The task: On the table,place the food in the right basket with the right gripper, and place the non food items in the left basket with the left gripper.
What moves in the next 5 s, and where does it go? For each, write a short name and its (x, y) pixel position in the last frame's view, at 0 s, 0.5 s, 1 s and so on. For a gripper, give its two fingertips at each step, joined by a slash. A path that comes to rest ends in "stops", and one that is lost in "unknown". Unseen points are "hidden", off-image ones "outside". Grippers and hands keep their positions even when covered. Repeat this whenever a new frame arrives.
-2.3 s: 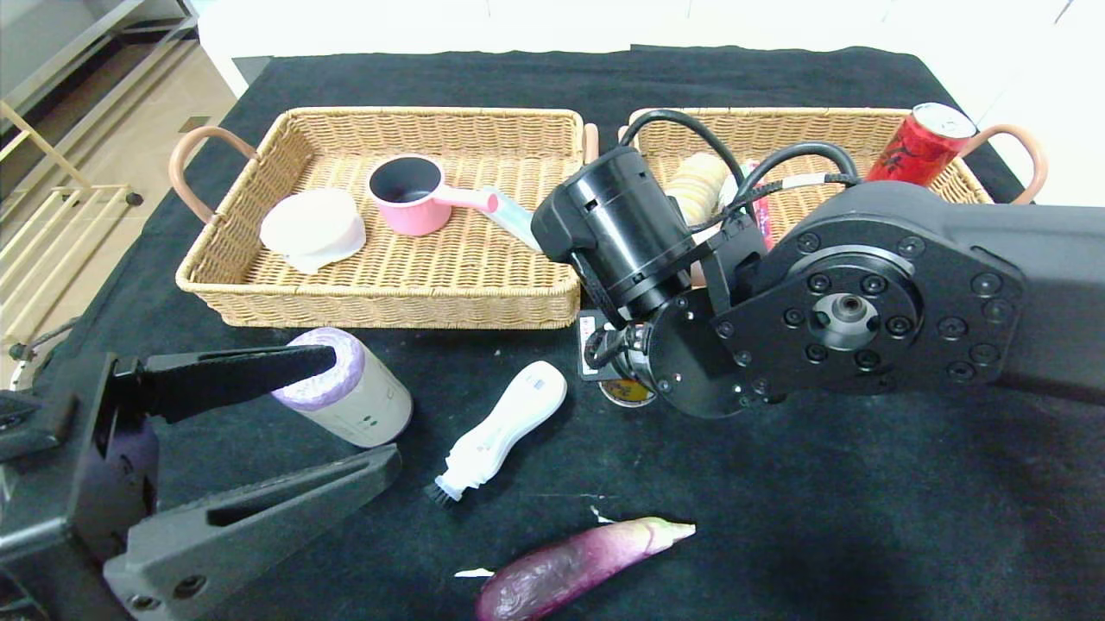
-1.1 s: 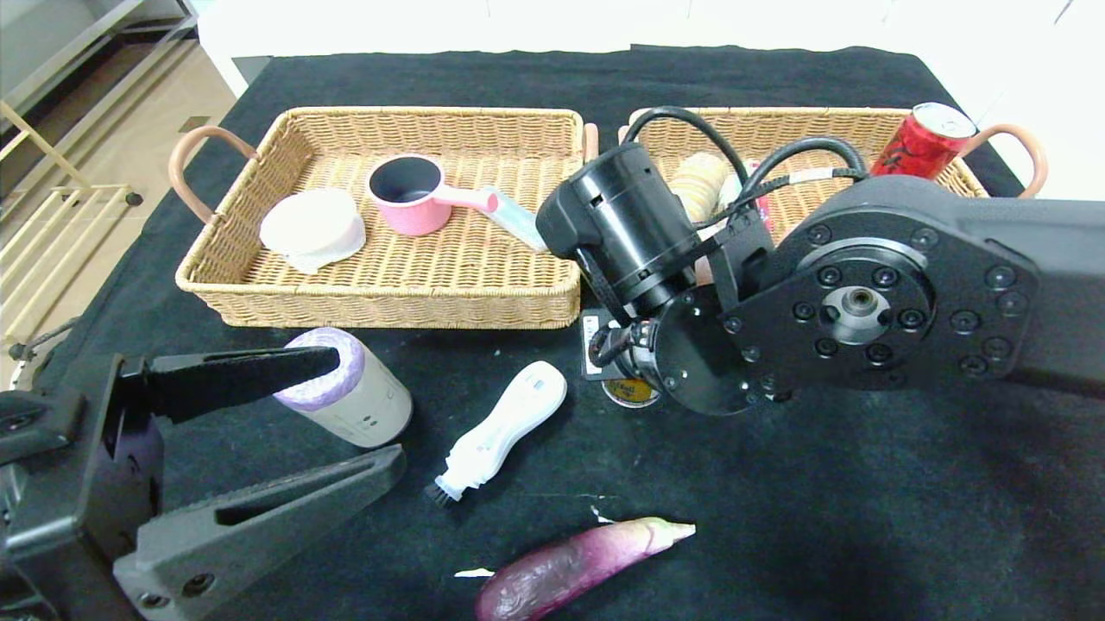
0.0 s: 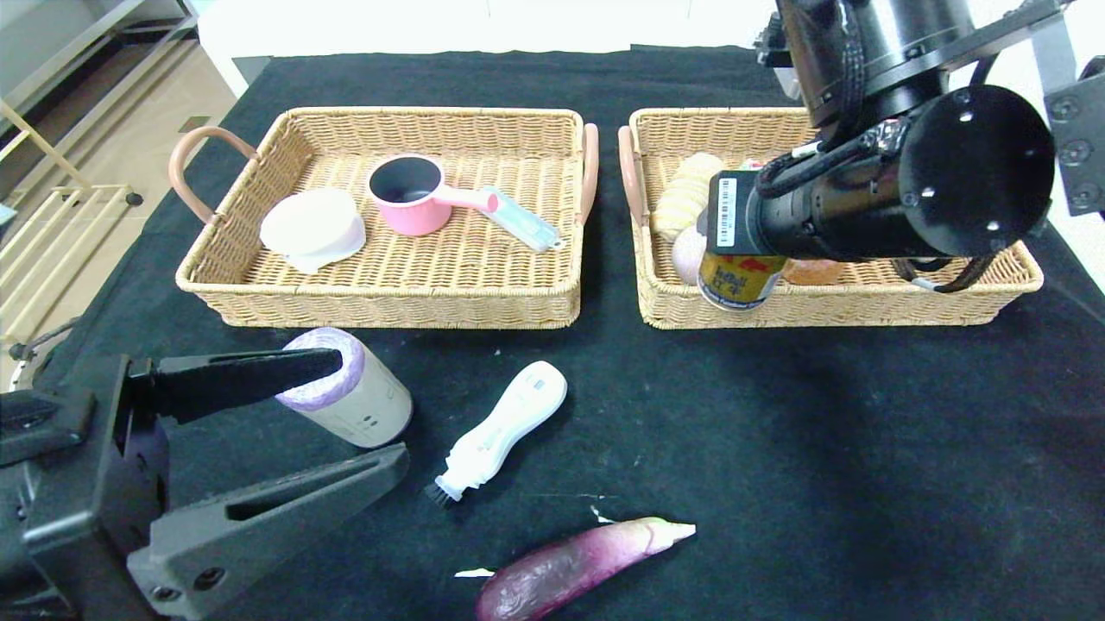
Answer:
yellow drink can: (744, 266) (798, 219) (834, 204) (829, 199) (783, 251) stops
right gripper: (725, 262)/(756, 236) (780, 210)/(811, 185) (817, 193)/(846, 169) (812, 190)/(843, 164) (782, 168)/(852, 160) (766, 175)/(836, 167) (733, 211)/(801, 202) (686, 305)/(750, 289) (643, 385)/(708, 360) (600, 463)/(665, 430) (564, 531)/(630, 506)

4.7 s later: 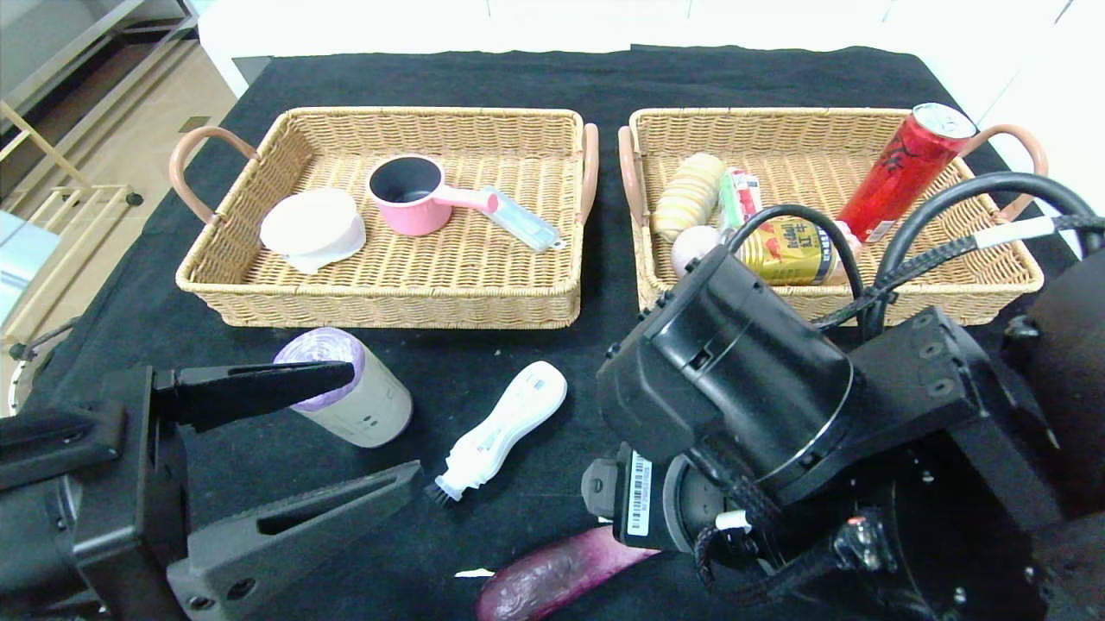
right gripper: (584, 492)/(646, 457) (549, 562)/(618, 545) (540, 581)/(613, 573) (539, 568)/(613, 564) (538, 547)/(616, 554) (537, 521)/(620, 543) (537, 513)/(622, 549) (538, 523)/(621, 569) (556, 532)/(617, 569) (578, 538)/(618, 559) (578, 538)/(618, 559)

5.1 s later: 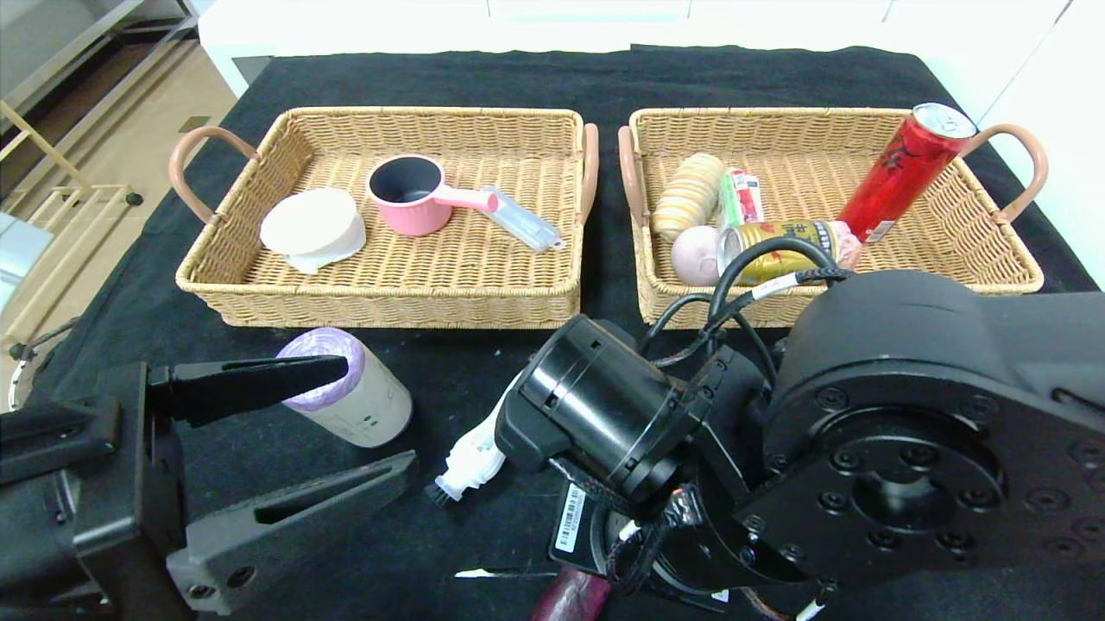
purple eggplant: (589, 571) (632, 560) (676, 548) (758, 445) (803, 328) (797, 225) (765, 206) (734, 186) (732, 191) (716, 216) (715, 217)
left gripper: (349, 364)/(416, 459) (351, 367)/(419, 462) (354, 370)/(423, 465) (357, 374)/(425, 470) (359, 375)/(428, 471) (364, 379)/(433, 474) (370, 384)/(440, 478) (376, 390)/(447, 483) (376, 390)/(445, 483) (375, 387)/(444, 481) (370, 374)/(442, 466)
right gripper: (578, 538)/(618, 559) (624, 509)/(669, 524) (669, 480)/(720, 489) (759, 378)/(809, 383) (809, 270)/(859, 287) (812, 164)/(853, 186) (780, 150)/(819, 169) (748, 136)/(784, 151) (744, 141)/(780, 157) (730, 138)/(789, 167) (710, 158)/(792, 188)

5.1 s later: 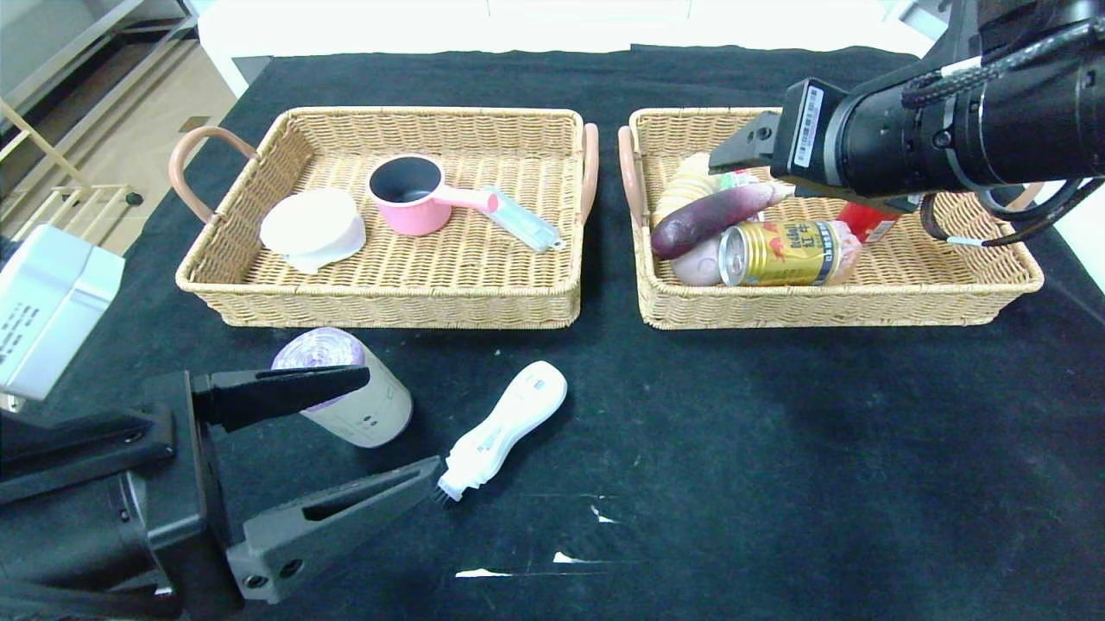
left gripper: (370, 373)/(442, 464) (367, 371)/(440, 458) (372, 376)/(445, 457) (378, 383)/(452, 462) (383, 386)/(456, 463) (371, 375)/(450, 450) (336, 348)/(423, 406) (319, 329)/(368, 348) (321, 327)/(354, 333) (341, 338)/(375, 357) (361, 352)/(395, 383)
right gripper: (708, 160)/(793, 191) (706, 289)/(781, 267) (704, 418)/(757, 334) (737, 480)/(775, 368) (763, 486)/(800, 373) (772, 483)/(812, 378) (773, 489)/(812, 382) (769, 498)/(807, 389) (765, 505)/(803, 394) stops

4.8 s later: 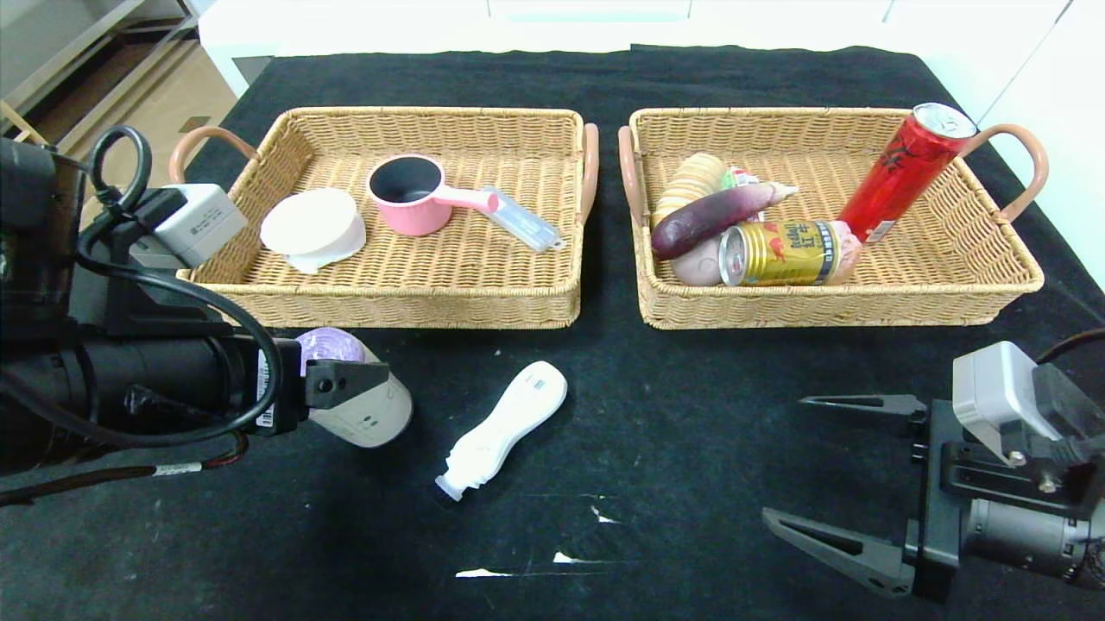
purple roll with white wrapper: (345, 388) (345, 388) (345, 388) (348, 388) (351, 388) (354, 389) (341, 372) (312, 291) (357, 209) (433, 195) (465, 203)
left gripper: (352, 345)/(389, 371) (373, 351)/(409, 382) (380, 352)/(416, 384) (378, 357)/(409, 386) (374, 362)/(397, 385) (373, 364)/(394, 385) (360, 349)/(383, 371) (336, 277)/(359, 292) (377, 196)/(400, 210) (448, 179)/(472, 195) (480, 186)/(503, 204)
right gripper: (761, 512)/(798, 400) (761, 511)/(798, 400) (760, 512)/(798, 400) (759, 513)/(797, 401) (758, 515)/(795, 403) (758, 516)/(796, 404) (761, 504)/(800, 392) (768, 495)/(808, 383) (772, 482)/(816, 372) stops

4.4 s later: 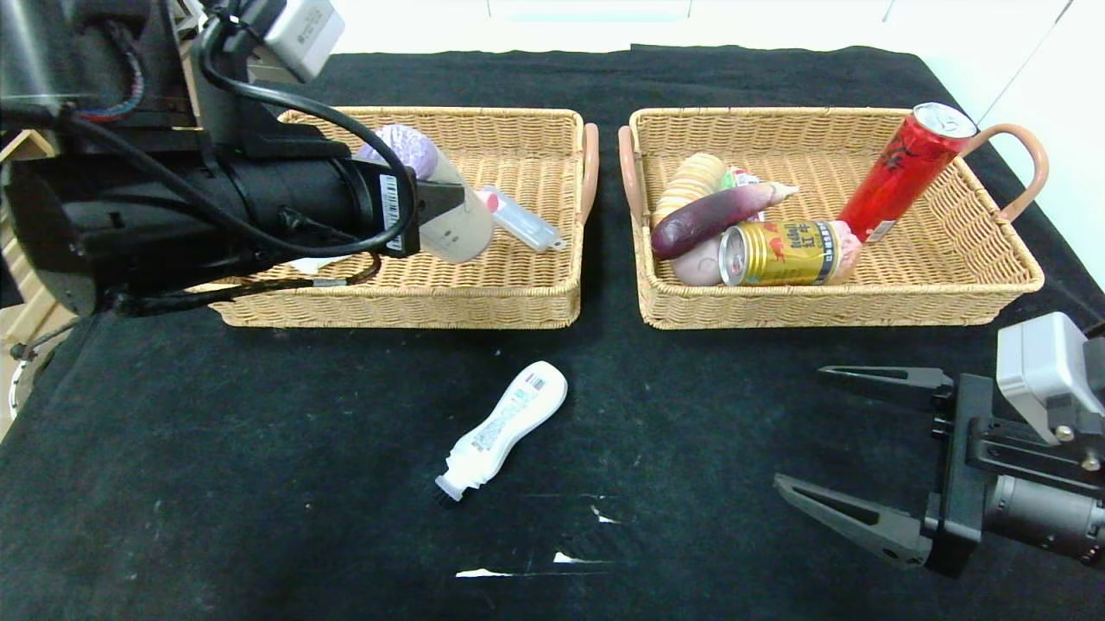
purple roll with white wrapper: (426, 193) (459, 202) (491, 210) (513, 217) stops
left gripper: (442, 178)/(466, 193) (474, 185)/(497, 202) (505, 192)/(527, 211) (525, 198)/(548, 221) (520, 203)/(550, 231) (507, 257)/(539, 286) (481, 340)/(513, 371) (470, 382)/(508, 417) (471, 400)/(518, 441) (473, 410)/(523, 451) (475, 414)/(525, 455)

